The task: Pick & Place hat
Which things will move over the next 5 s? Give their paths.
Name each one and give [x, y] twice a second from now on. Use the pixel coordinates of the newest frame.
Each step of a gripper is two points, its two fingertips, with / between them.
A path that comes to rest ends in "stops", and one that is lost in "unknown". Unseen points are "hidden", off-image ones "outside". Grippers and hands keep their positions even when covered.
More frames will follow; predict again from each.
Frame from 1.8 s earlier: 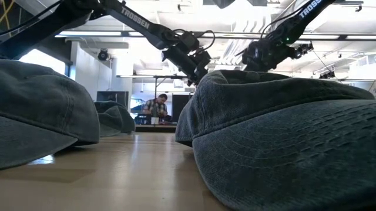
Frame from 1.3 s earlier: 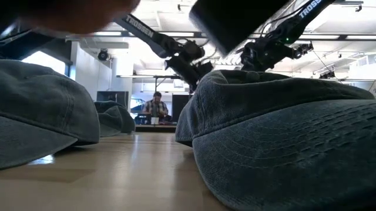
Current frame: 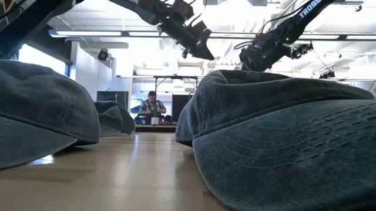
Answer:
robot's left gripper: [213, 59]/[214, 59] [206, 83]/[206, 83] [214, 91]/[214, 91] [225, 81]/[225, 81] [206, 87]/[206, 87] [215, 99]/[215, 99] [217, 92]/[217, 92] [205, 94]/[205, 94] [218, 93]/[218, 93] [213, 73]/[213, 73] [206, 92]/[206, 92]
robot's right gripper: [234, 89]/[235, 92] [243, 83]/[248, 88] [260, 100]/[265, 102] [246, 95]/[250, 97] [252, 94]/[257, 96] [255, 96]/[260, 98] [244, 81]/[248, 88] [236, 89]/[239, 97] [234, 82]/[233, 83] [234, 83]/[234, 84] [239, 82]/[239, 83]

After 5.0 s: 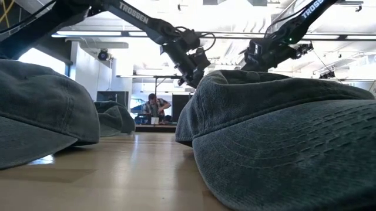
dark grey-green baseball cap: [285, 138] [285, 138] [285, 138] [285, 138] [285, 138] [285, 138] [285, 138] [285, 138] [285, 138] [287, 127] [297, 76]
robot's left gripper: [206, 92]/[206, 92] [215, 91]/[215, 91] [216, 78]/[216, 78] [221, 74]/[221, 74] [216, 78]/[216, 78] [214, 54]/[214, 54] [196, 57]/[196, 57] [196, 24]/[196, 24] outside [175, 5]/[175, 4] outside
robot's right gripper: [239, 82]/[239, 83] [241, 83]/[242, 84] [242, 85]/[243, 89] [252, 87]/[255, 92] [257, 94]/[261, 96] [251, 85]/[257, 87] [246, 55]/[250, 64] [305, 27]/[292, 54] [320, 87]/[297, 100] [287, 104]/[283, 109] outside

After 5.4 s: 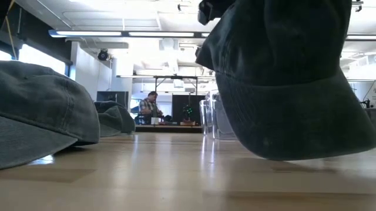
dark grey-green baseball cap: [288, 73] [323, 35] [327, 35] [359, 78] [330, 70] [321, 77] [323, 80] [324, 77] [326, 74] [332, 51] [347, 29]
robot's left gripper: [262, 17]/outside outside outside outside outside outside outside outside [360, 7]/outside outside outside

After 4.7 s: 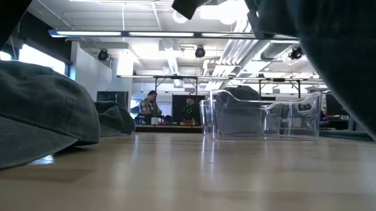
dark grey-green baseball cap: [335, 41] [341, 39] [328, 61] [324, 66] [320, 70] [319, 68] [318, 66] [318, 65] [318, 67] [318, 105] [319, 108]
robot's left gripper: outside outside outside outside outside outside outside outside outside [278, 93]/[265, 43] [243, 143]/[233, 116]

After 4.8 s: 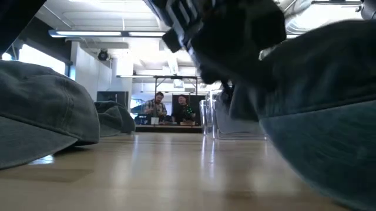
dark grey-green baseball cap: [320, 108] [315, 108] [314, 124] [317, 128] [321, 125] [324, 121] [325, 111] [325, 110] [323, 119] [316, 113] [307, 104]
robot's left gripper: [273, 124]/[264, 86] [198, 137]/[186, 117] [241, 77]/[235, 44] [267, 76]/[271, 47] [294, 84]/[299, 37] [318, 56]/outside [323, 35]/outside [352, 49]/outside [342, 66]/outside [335, 66]/outside [357, 4]/outside
robot's right gripper: outside outside outside outside/[365, 127] outside outside/[366, 61] outside/[371, 52] outside/[367, 52] outside outside outside

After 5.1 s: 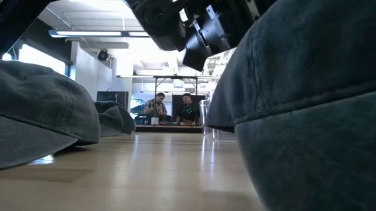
dark grey-green baseball cap: [305, 103] [314, 91] [314, 88] [311, 76] [308, 79] [306, 74] [310, 74] [317, 75] [314, 68] [292, 44] [269, 46]
robot's left gripper: outside outside outside outside outside outside outside [279, 38]/outside [252, 9]/outside [214, 21]/outside [213, 20]/outside
robot's right gripper: outside outside outside outside outside outside outside [374, 17]/[373, 18] [320, 12]/[320, 12] [284, 0]/[284, 0] [259, 37]/[259, 37]

